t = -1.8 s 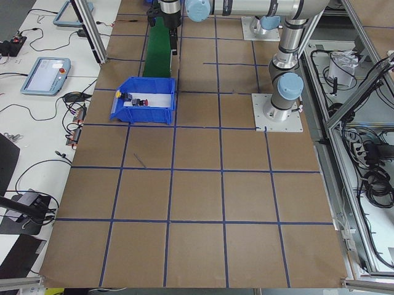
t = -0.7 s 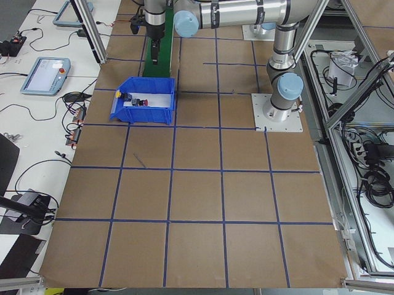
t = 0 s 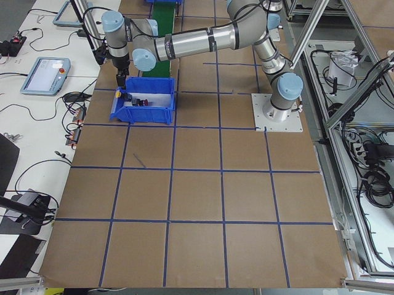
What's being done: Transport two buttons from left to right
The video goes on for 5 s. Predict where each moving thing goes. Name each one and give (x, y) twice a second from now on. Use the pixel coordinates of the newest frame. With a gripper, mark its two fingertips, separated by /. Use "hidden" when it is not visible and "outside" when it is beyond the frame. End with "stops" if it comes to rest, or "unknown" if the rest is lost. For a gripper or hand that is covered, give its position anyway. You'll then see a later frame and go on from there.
yellow push button: (124, 96) (124, 96) (124, 96) (124, 96) (124, 96) (124, 96) (124, 96) (125, 91) (127, 81) (131, 72) (139, 66)
robot's left gripper: (124, 89)/(127, 76) (120, 95)/(123, 82) (118, 97)/(121, 84) (114, 97)/(117, 84) (114, 97)/(116, 84) (114, 100)/(117, 87) (117, 100)/(118, 92) (115, 96)/(116, 91) (117, 85)/(118, 80) (123, 69)/(124, 63) (133, 55)/(133, 50)

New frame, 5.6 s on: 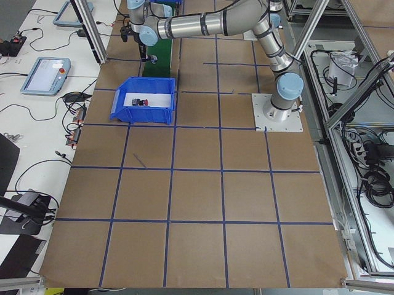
red push button: (140, 103) (140, 103) (140, 103) (140, 103) (140, 103) (140, 103) (140, 103) (140, 103) (140, 103) (139, 99) (137, 94)
robot's left gripper: (144, 61)/(144, 57) (147, 61)/(146, 57) (149, 63)/(148, 56) (141, 66)/(140, 55) (128, 85)/(130, 72) (126, 93)/(128, 82) (126, 101)/(128, 90) (131, 105)/(133, 94) (134, 107)/(136, 97) (135, 105)/(136, 99) (131, 98)/(132, 92)

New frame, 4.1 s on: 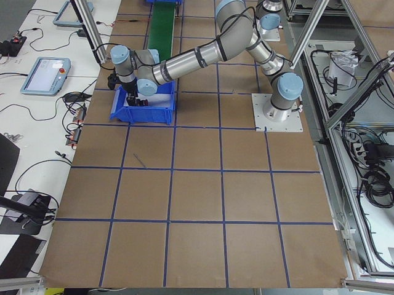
red push button: (140, 103) (138, 98) (137, 93) (144, 72) (149, 59) (150, 59) (152, 60) (155, 60) (158, 61) stops
robot's left gripper: (134, 107)/(136, 97) (134, 105)/(135, 99) (131, 95)/(132, 90) (136, 75)/(137, 69) (142, 57)/(143, 52) (142, 58)/(143, 53) (146, 63)/(147, 58) (149, 66)/(150, 61) (149, 67)/(150, 60) (144, 66)/(145, 55) (145, 64)/(146, 52)
robot's right gripper: outside outside outside outside outside outside outside outside (183, 0)/outside (177, 14)/(176, 7) (171, 22)/(169, 15)

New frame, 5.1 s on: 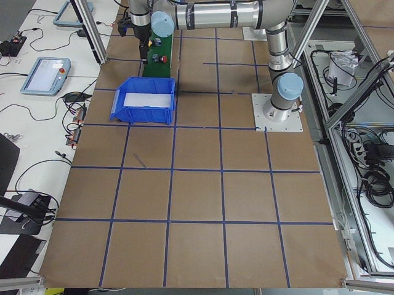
red push button: (159, 59) (160, 58) (160, 56) (160, 55) (160, 54) (160, 52) (161, 51) (161, 49) (161, 48) stops
robot's left gripper: (146, 64)/(147, 52) (153, 60)/(154, 48) (154, 59)/(155, 47) (154, 59)/(155, 47) (155, 63)/(155, 51) stops
robot's right gripper: (169, 24)/(167, 16) (161, 32)/(159, 24) (158, 36)/(156, 28) (156, 39)/(154, 31) (155, 41)/(153, 33) (155, 40)/(153, 36) (155, 32)/(153, 29) (158, 6)/(157, 3) outside outside outside

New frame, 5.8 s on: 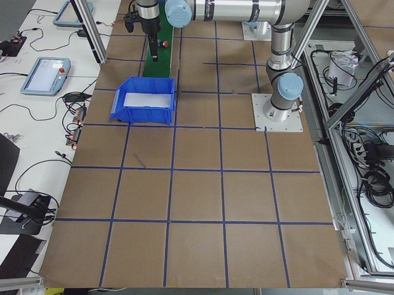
red push button: (161, 44) (161, 42) (161, 41) (161, 40) (162, 39) (162, 38) (162, 36) (162, 35) (162, 34) stops
robot's right gripper: outside outside outside outside outside outside outside outside (157, 10)/(159, 5) (156, 17)/(159, 11) (154, 22)/(157, 17)

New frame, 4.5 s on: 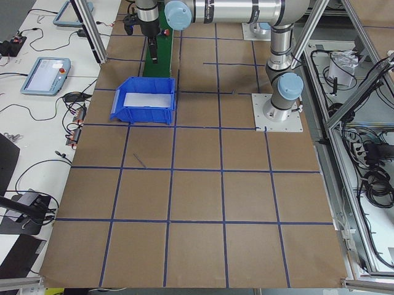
robot's left gripper: (155, 63)/(154, 51) (155, 64)/(155, 51) (156, 63)/(155, 51) (155, 69)/(154, 56) (155, 70)/(155, 58) stops
robot's right gripper: (156, 17)/(159, 11) (154, 22)/(157, 17) (155, 28)/(158, 22) (157, 30)/(159, 25) (157, 26)/(158, 23) (155, 7)/(155, 4) outside outside outside outside outside

